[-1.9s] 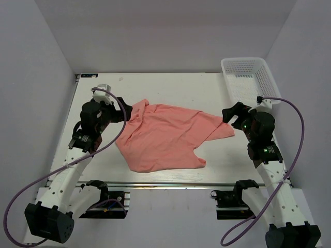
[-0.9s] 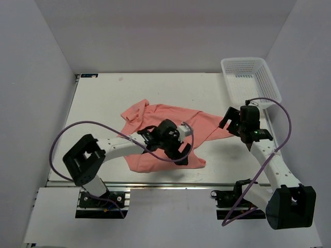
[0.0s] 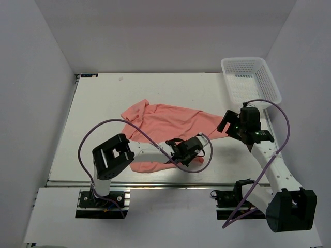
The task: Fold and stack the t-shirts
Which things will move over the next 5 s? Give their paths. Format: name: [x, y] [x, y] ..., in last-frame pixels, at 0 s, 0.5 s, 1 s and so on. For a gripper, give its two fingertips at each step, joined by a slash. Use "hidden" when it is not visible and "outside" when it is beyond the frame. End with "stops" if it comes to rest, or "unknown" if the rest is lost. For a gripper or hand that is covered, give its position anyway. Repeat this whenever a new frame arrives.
salmon pink t-shirt: [167, 136] [164, 133] [163, 132] [163, 132] [161, 131] [177, 121] [172, 113] [177, 128] [180, 143] [168, 141] [170, 125]
robot's left gripper: [187, 157]/[187, 157] [175, 138]/[175, 138] [172, 142]/[172, 142] [167, 137]/[167, 137] [159, 133]/[159, 133] [138, 110]/[138, 110] [105, 83]/[105, 83] [87, 88]/[87, 88] [132, 86]/[132, 86] [138, 92]/[138, 92] [138, 71]/[138, 71]
robot's right gripper: [218, 127]/[233, 133] [213, 127]/[227, 132] [209, 125]/[221, 131] [210, 120]/[221, 126] [217, 118]/[217, 118] [226, 89]/[226, 89] [248, 68]/[248, 68] [273, 77]/[273, 77] [234, 81]/[234, 81] [214, 96]/[214, 96] [212, 80]/[212, 80]

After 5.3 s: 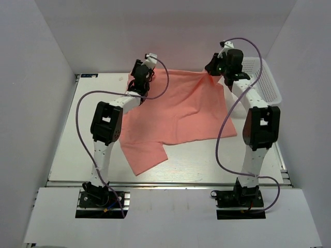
robot's left gripper: [135, 65]/[144, 68] [123, 66]/[139, 68] [122, 114]/[139, 112] [127, 162]/[143, 159] [133, 170]/[146, 167] [142, 169]/[142, 169] [142, 162]/[142, 162] [138, 167]/[138, 167] [146, 144]/[146, 144] [142, 112]/[142, 112] [138, 97]/[138, 97]
robot's right gripper: [206, 67]/[206, 67] [193, 72]/[207, 71] [209, 108]/[224, 111] [223, 124]/[237, 132] [227, 129]/[239, 139] [231, 129]/[233, 131] [234, 135]/[234, 135] [234, 152]/[234, 152] [232, 152]/[232, 152] [238, 131]/[238, 131] [237, 122]/[237, 122]

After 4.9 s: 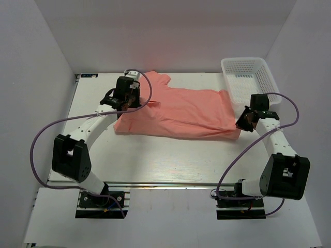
salmon pink t-shirt: [174, 110] [173, 109] [173, 108] [173, 108] [172, 110] [167, 121] [163, 129] stops
robot's left gripper: [138, 101]/[138, 101] [136, 94]/[136, 94] [125, 90]/[140, 90] [126, 113]/[141, 112] [120, 128]/[135, 125] [113, 144]/[127, 136] [105, 157]/[119, 145] [107, 106]/[122, 99] [122, 87]/[136, 85] [136, 88]/[141, 88] [136, 93]/[136, 93]
robot's right gripper: [238, 126]/[238, 126] [234, 116]/[234, 116] [225, 107]/[239, 112] [214, 121]/[228, 125] [209, 124]/[222, 128] [208, 131]/[221, 136] [205, 144]/[219, 148] [209, 111]/[223, 115] [208, 97]/[222, 103] [209, 98]/[222, 104] [213, 103]/[217, 105]

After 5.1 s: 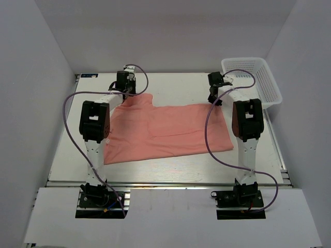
salmon pink t-shirt: [163, 130] [164, 132] [165, 136] [165, 139] [164, 139] [164, 139] [165, 138] [167, 131] [163, 125] stops
robot's left gripper: [135, 90]/[135, 90] [130, 91]/[130, 91] [127, 116]/[127, 116] [123, 136]/[123, 136] [119, 149]/[130, 147] [121, 139]/[136, 136] [126, 139]/[141, 134] [130, 117]/[144, 111] [156, 83]/[165, 80] [158, 84]/[169, 84] [152, 75]/[167, 77]
robot's right gripper: [215, 103]/[216, 104] [218, 107]/[218, 107] [219, 110]/[219, 110] [222, 109]/[222, 109] [220, 122]/[232, 126] [211, 117]/[227, 119] [200, 125]/[214, 127] [203, 128]/[216, 132] [166, 169]/[175, 161] [160, 168]/[170, 159] [180, 149]/[197, 146]

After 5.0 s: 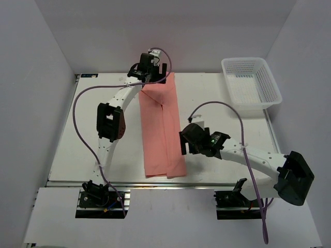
salmon pink t-shirt: [161, 126] [161, 126] [161, 126] [160, 126] [160, 126] [160, 126] [160, 126] [160, 126] [159, 123] [158, 114] [157, 107]
robot's left gripper: [152, 78]/[166, 79] [152, 95]/[167, 98] [144, 97]/[159, 99] [137, 101]/[152, 100] [135, 113]/[151, 112] [139, 164]/[154, 164] [142, 177]/[153, 177] [147, 178]/[148, 178] [149, 173]/[149, 173] [149, 142]/[149, 142] [143, 116]/[143, 116]
robot's right gripper: [184, 148]/[201, 145] [205, 143]/[223, 145] [202, 143]/[219, 144] [199, 145]/[216, 145] [191, 148]/[207, 147] [180, 171]/[192, 167] [178, 173]/[189, 171] [182, 174]/[185, 173] [182, 169]/[182, 169] [173, 135]/[173, 135] [176, 112]/[176, 112]

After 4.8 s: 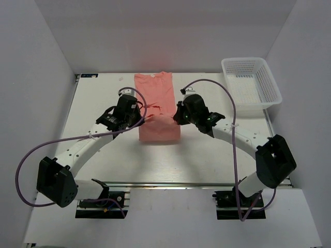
robot's left gripper: [143, 120]/[143, 120] [139, 115]/[139, 115] [140, 109]/[140, 109] [140, 105]/[141, 104] [130, 108]/[145, 103] [134, 124]/[142, 122] [137, 131]/[138, 130] [138, 131]/[139, 131] [138, 133]/[143, 132] [136, 134]/[143, 132] [144, 137]/[144, 137]
robot's right gripper: [175, 117]/[175, 117] [173, 108]/[173, 108] [172, 102]/[172, 102] [171, 101]/[171, 101] [167, 103]/[179, 102] [173, 119]/[185, 118] [170, 129]/[181, 129] [172, 131]/[177, 132] [174, 132]/[174, 132] stops

